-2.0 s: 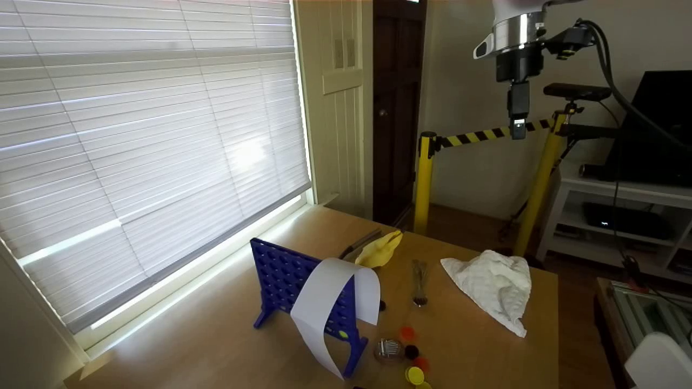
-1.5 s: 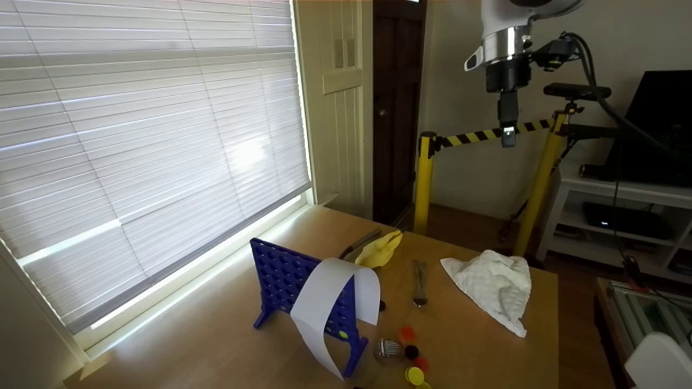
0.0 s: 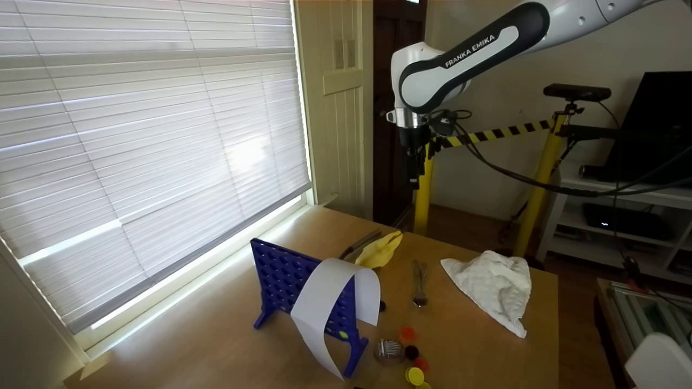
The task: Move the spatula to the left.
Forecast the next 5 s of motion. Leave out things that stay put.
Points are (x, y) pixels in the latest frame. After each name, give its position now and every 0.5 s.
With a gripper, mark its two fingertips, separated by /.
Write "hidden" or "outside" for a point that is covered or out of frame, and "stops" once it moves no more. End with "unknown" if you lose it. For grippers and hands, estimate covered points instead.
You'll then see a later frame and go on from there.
gripper: (422, 174)/(416, 188) (421, 174)/(415, 188) (388, 196)/(386, 210) (368, 211)/(374, 225) (363, 220)/(370, 234) (363, 221)/(371, 235) (362, 229)/(376, 242) (360, 233)/(377, 244) (357, 232)/(374, 244) stops

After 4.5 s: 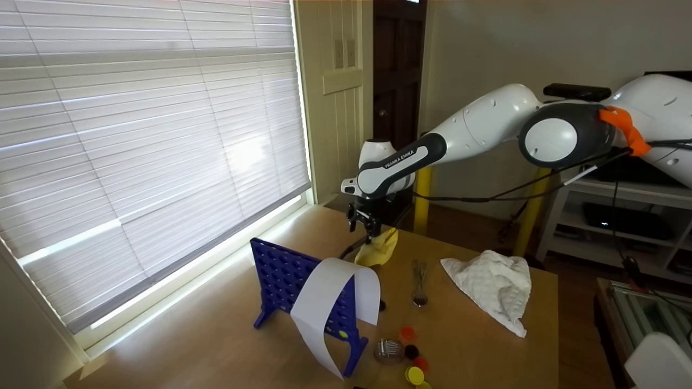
dark spatula: (344, 255) (344, 255) (344, 255) (344, 255) (341, 254) (331, 241) (348, 230) (387, 224) (410, 250) (415, 269) (419, 289)
gripper: (354, 232)/(369, 243) (355, 234)/(370, 244) (352, 225)/(366, 236) (355, 231)/(367, 242) (357, 238)/(364, 244) (355, 231)/(358, 235) (374, 220)/(378, 223) (410, 215)/(416, 216) (434, 242)/(440, 244) (441, 270)/(447, 274) (444, 264)/(460, 275)

